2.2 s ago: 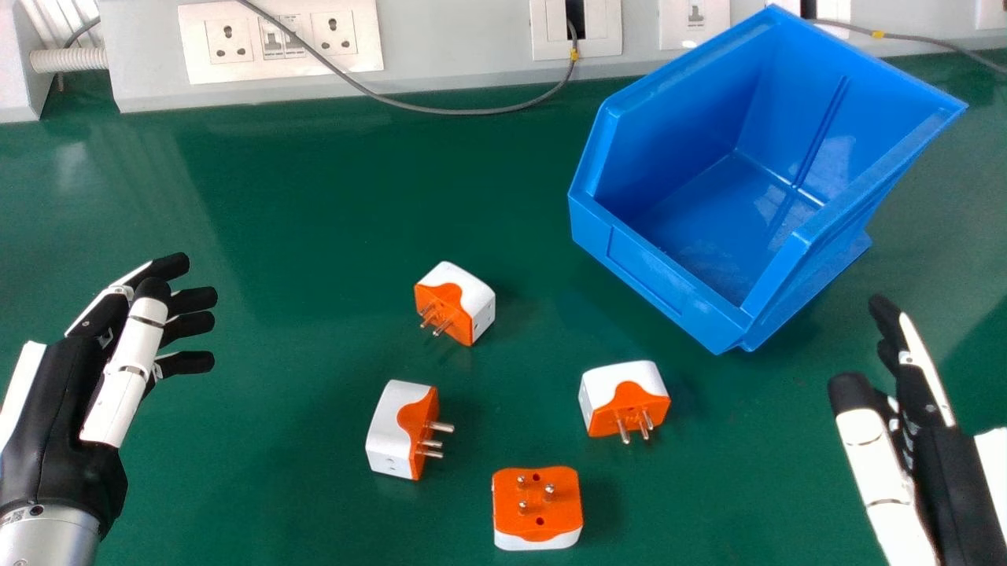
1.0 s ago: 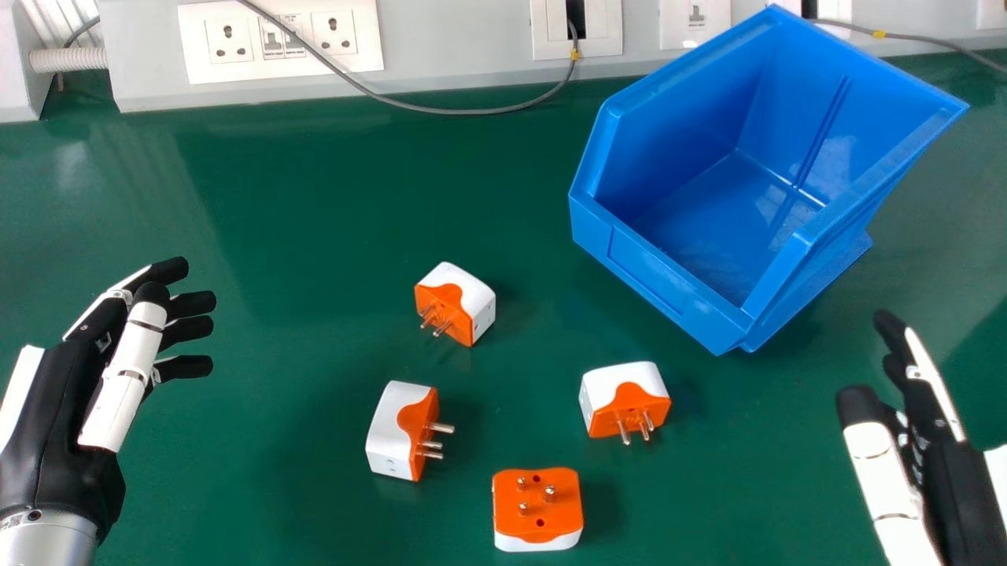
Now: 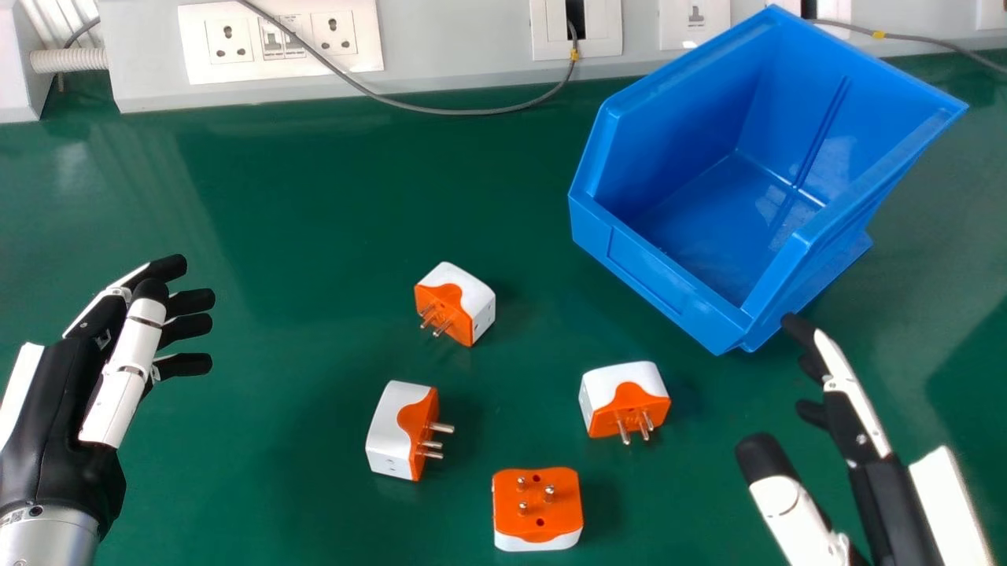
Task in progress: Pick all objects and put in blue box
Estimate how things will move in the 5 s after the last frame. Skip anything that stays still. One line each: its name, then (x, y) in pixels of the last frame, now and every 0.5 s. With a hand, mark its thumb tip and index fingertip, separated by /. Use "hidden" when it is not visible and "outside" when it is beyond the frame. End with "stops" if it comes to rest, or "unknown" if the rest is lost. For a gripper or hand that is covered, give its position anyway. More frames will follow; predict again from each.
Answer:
left robot hand: (153, 286)/(179, 263) (156, 285)/(183, 262) (159, 285)/(186, 261) (157, 285)/(184, 261) (156, 284)/(182, 260) (155, 282)/(181, 259) (154, 280)/(180, 258) (156, 280)/(182, 258) (165, 280)/(192, 259) (173, 276)/(199, 256) (180, 274)/(204, 254)
right robot hand: (754, 445)/(790, 322) (699, 461)/(727, 339) (652, 464)/(673, 343) (634, 468)/(658, 325) (637, 491)/(638, 333) (669, 501)/(622, 352) (679, 482)/(614, 351) (666, 473)/(599, 351) (655, 465)/(595, 343) (652, 471)/(591, 352) (648, 471)/(588, 357)

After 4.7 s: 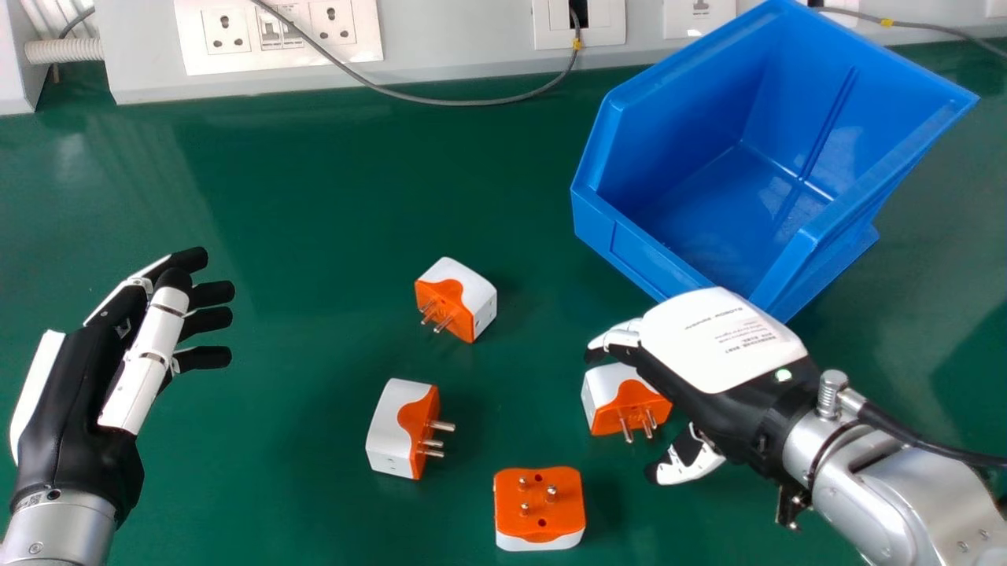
white and orange plug adapter: (623, 399) (623, 399) (623, 399) (623, 399) (623, 399) (623, 399) (623, 398) (622, 395) (617, 387) stops
left robot hand: (176, 275)/(201, 255) (182, 273)/(206, 254) (189, 272)/(212, 252) (194, 270)/(216, 252) (194, 270)/(216, 251) (196, 269)/(218, 250) (197, 268)/(219, 249) (200, 266)/(222, 245) (208, 264)/(230, 245) stops
right robot hand: (651, 473)/(590, 355) (646, 469)/(586, 359) (641, 464)/(582, 362) (638, 460)/(580, 365) (644, 458)/(583, 365) (646, 454)/(585, 363) (648, 450)/(587, 362) (647, 447)/(585, 358) (637, 440)/(581, 351) (634, 434)/(576, 344) (633, 444)/(582, 351)

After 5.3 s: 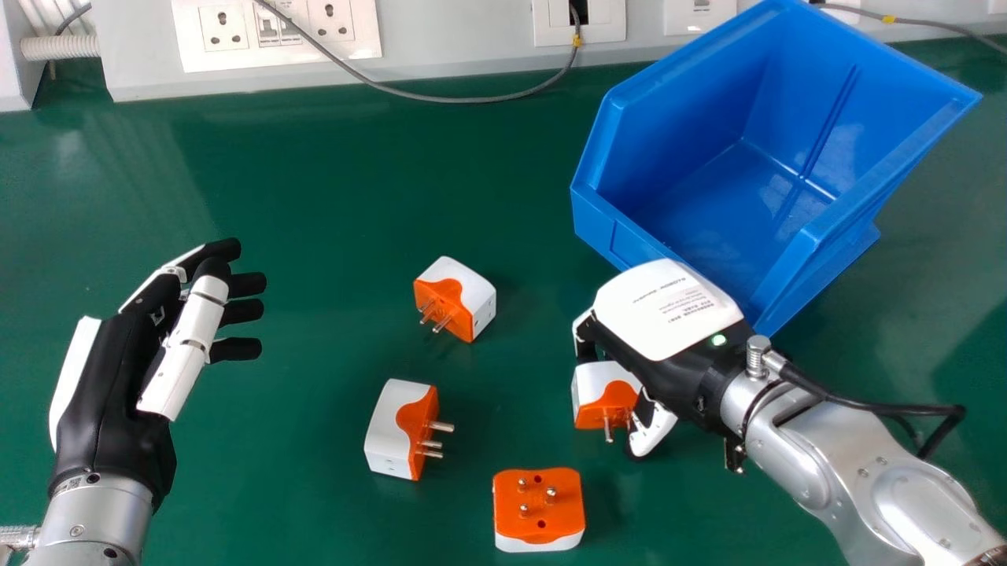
white and orange plug adapter: (609, 395) (601, 396) (585, 363) (570, 330) (588, 234) (607, 138) (642, 123) (678, 113) (706, 108) (707, 104) (704, 119)
right robot hand: (632, 450)/(585, 355) (626, 451)/(577, 354) (609, 423)/(562, 322) (592, 395)/(548, 291) (603, 302)/(570, 192) (614, 209)/(593, 93) (649, 192)/(631, 77) (684, 181)/(669, 68) (713, 174)/(699, 63) (714, 168)/(701, 58) (713, 182)/(697, 74)

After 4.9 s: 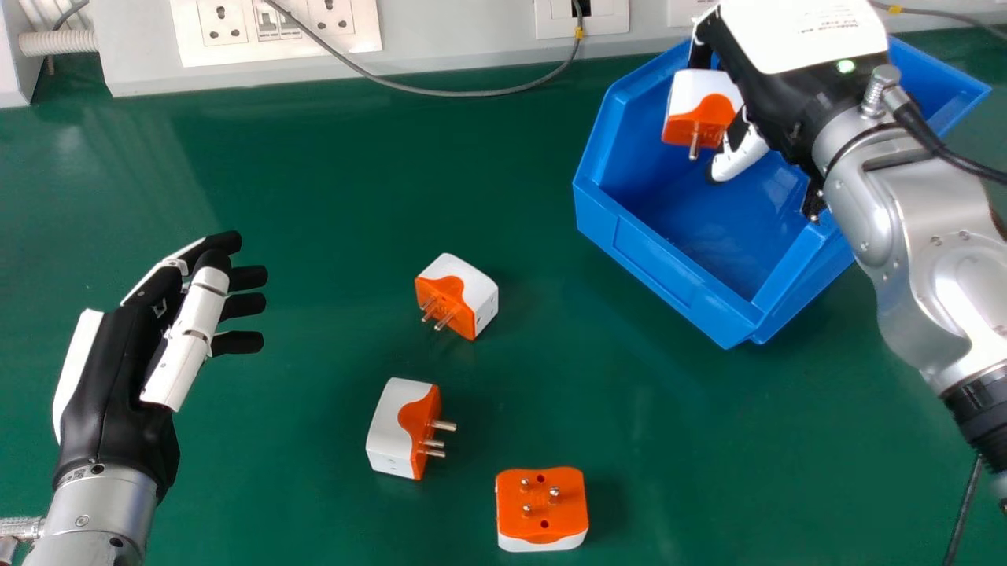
white and orange plug adapter: (705, 112) (700, 131) (700, 138) (702, 145) (702, 152) (704, 147) (717, 142) (731, 137) (746, 132) (750, 140) (754, 148)
right robot hand: (713, 174)/(699, 66) (712, 192)/(690, 87) (715, 196)/(686, 95) (718, 203)/(685, 104) (720, 210)/(685, 111) (726, 204)/(687, 108) (740, 198)/(700, 103) (757, 192)/(715, 98) (774, 186)/(730, 93) (779, 193)/(734, 101) (784, 200)/(738, 109)

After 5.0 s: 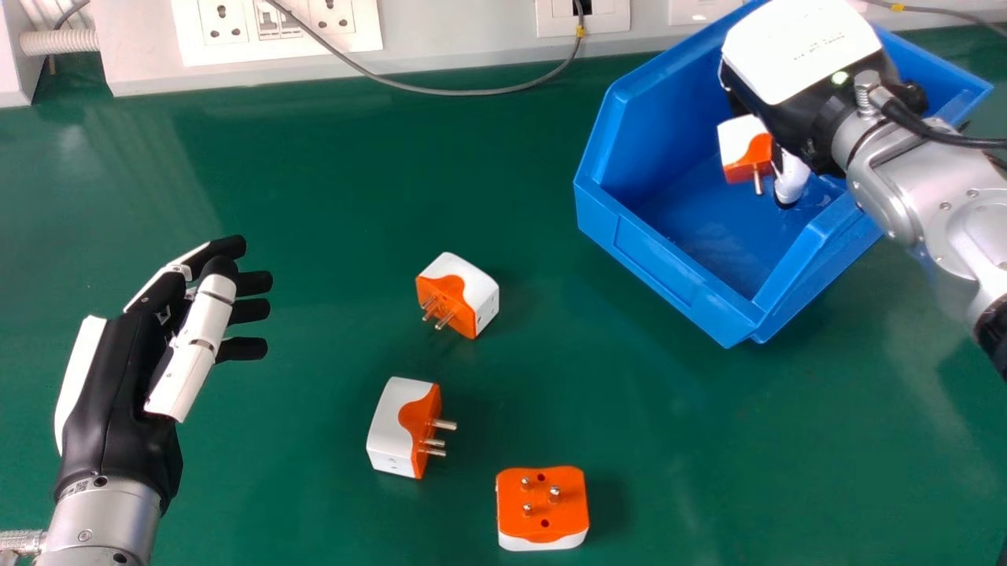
white and orange plug adapter: (754, 148) (722, 172) (690, 196) (678, 211) (696, 213) (714, 214) (710, 214) (708, 212) hidden (705, 222) (705, 222)
right robot hand: (784, 200)/(738, 109) (784, 198)/(736, 92) (784, 197)/(734, 76) (778, 194)/(730, 59) (764, 186)/(720, 42) (751, 179)/(711, 25) (720, 203)/(703, 11) (666, 288)/(661, 84) (605, 369)/(610, 161) (555, 468)/(579, 260) (538, 525)/(570, 334)

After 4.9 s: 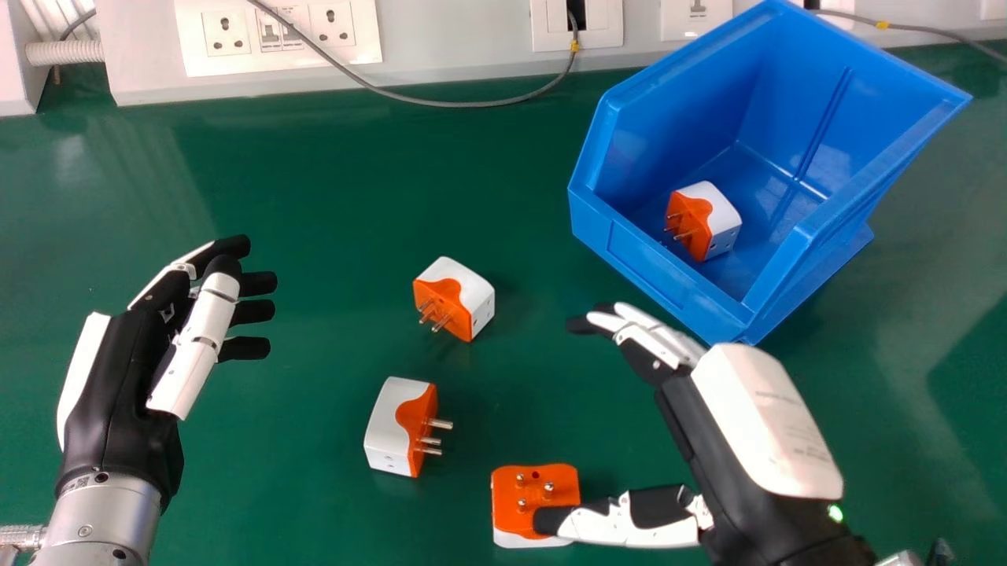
left robot hand: (225, 261)/(244, 244) (222, 259)/(241, 242) (222, 254)/(241, 237) (223, 250)/(242, 233) (223, 245)/(244, 228) (225, 241)/(245, 223) (226, 236)/(247, 219) stops
right robot hand: (540, 520)/(574, 325) (530, 546)/(551, 368) (532, 560)/(537, 395) (541, 560)/(529, 407) (552, 555)/(533, 420) (551, 557)/(524, 417) (551, 558)/(508, 426) (550, 563)/(503, 439) (549, 563)/(503, 448) (546, 558)/(503, 449) (542, 553)/(503, 449)

